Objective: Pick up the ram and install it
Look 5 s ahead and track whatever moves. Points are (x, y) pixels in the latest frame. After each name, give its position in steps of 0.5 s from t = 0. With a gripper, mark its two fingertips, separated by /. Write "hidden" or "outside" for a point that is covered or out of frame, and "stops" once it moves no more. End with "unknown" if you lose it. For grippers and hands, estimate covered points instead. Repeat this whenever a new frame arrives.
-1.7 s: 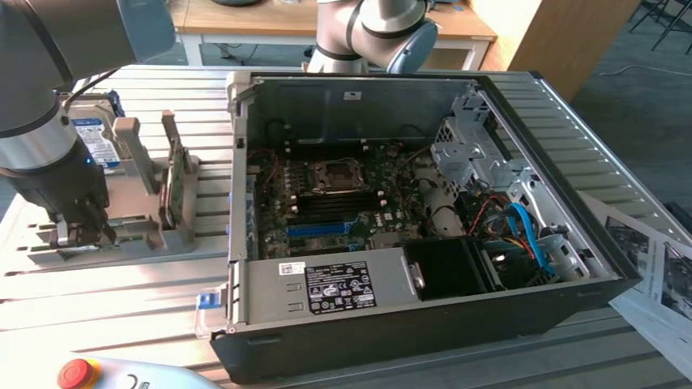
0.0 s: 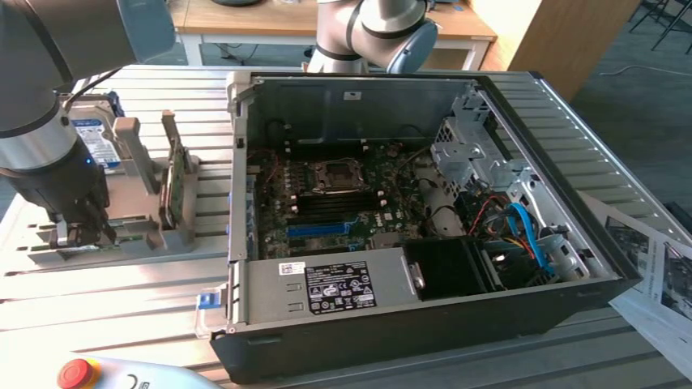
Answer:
green RAM stick: (89, 247) (88, 246) (87, 244) (86, 241) (83, 237) (80, 232) (76, 228) (70, 222) (65, 216) (60, 210) (55, 203)
gripper: (107, 242)/(107, 243) (108, 242)/(107, 243) (107, 241)/(107, 242) (104, 237)/(104, 238) (102, 233)/(101, 234) (99, 229)/(99, 231) (96, 225)/(95, 226) (91, 218)/(90, 219) (86, 211)/(86, 212) (82, 206)/(82, 207) (78, 200)/(78, 202)

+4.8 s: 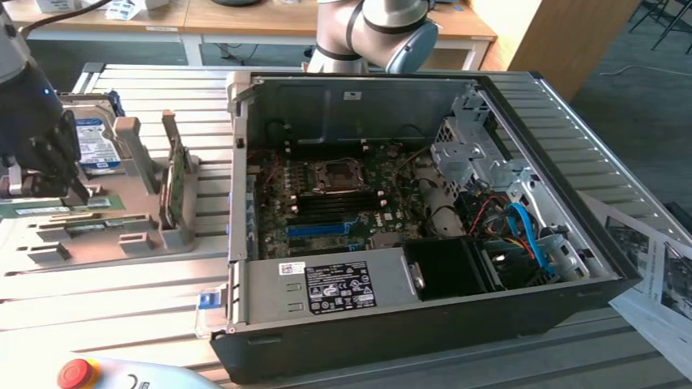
green RAM stick: (57, 206) (52, 199) (46, 191) (39, 182) (32, 172) (26, 164) (19, 156) (13, 146) (7, 139) stops
gripper: (80, 203)/(80, 204) (76, 196)/(75, 197) (70, 188)/(69, 189) (63, 179)/(63, 180) (57, 169)/(56, 170) (50, 160)/(49, 161) (43, 151)/(42, 152) (36, 141)/(35, 143) (30, 133)/(29, 134) stops

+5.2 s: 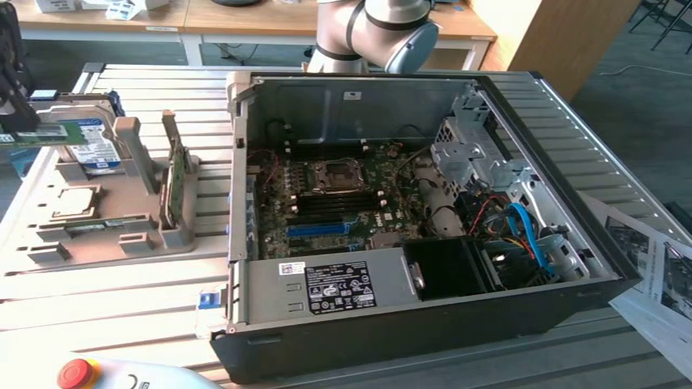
green RAM stick: (5, 135) (16, 134) (29, 135) (45, 137) (61, 138) (78, 139) (94, 140) (110, 140) (126, 141) (142, 142) (158, 143)
gripper: (31, 131)/(30, 132) (40, 132)/(39, 133) (55, 133)/(54, 134) (72, 134)/(72, 135) (89, 134)/(89, 136) (106, 135)/(106, 136) (122, 135)/(122, 137) (137, 136)/(137, 137) (152, 137)/(152, 138) (168, 137)/(167, 139) (183, 138)/(183, 139)

